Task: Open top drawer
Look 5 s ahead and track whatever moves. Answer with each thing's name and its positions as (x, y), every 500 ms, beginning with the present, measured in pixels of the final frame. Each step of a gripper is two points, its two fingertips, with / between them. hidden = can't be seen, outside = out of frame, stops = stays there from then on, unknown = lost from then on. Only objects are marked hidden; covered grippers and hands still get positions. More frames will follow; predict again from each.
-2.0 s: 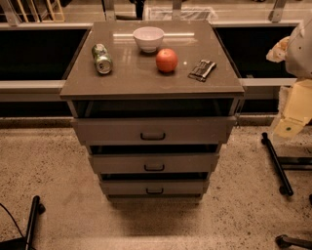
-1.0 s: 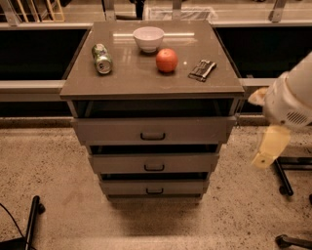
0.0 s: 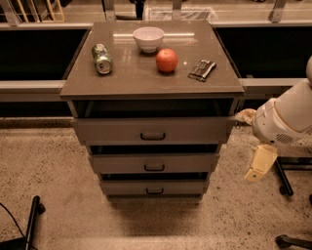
gray drawer with black handle: (154, 119) (154, 119) (154, 119) (154, 119) (154, 119) (154, 120) (154, 126) (154, 130) stops
robot gripper with yellow fingers: (236, 117)/(247, 180) (221, 108)/(225, 165) (207, 104)/(209, 156) (197, 104)/(198, 150) (193, 111)/(194, 148) (193, 117)/(193, 138) (194, 129)/(195, 138) (196, 135)/(198, 144) (198, 130)/(202, 152) (199, 120)/(208, 163) (196, 126)/(208, 170)

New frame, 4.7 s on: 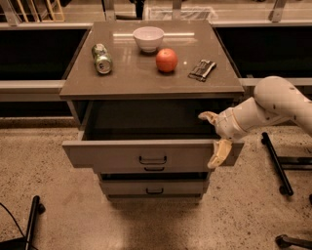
gray drawer with black handle: (154, 133) (154, 133) (154, 138) (154, 146) (154, 152) (154, 153) (154, 153) (154, 157) (154, 161) stops
robot gripper with yellow fingers: (199, 116)/(210, 166) (195, 131)/(207, 172) (195, 145)/(204, 173) (197, 159)/(202, 173) (192, 154)/(197, 162) (185, 147)/(191, 153) (187, 165)/(192, 168) (187, 184)/(193, 188) (188, 187)/(193, 191) (189, 181)/(194, 185) (190, 167)/(195, 171)

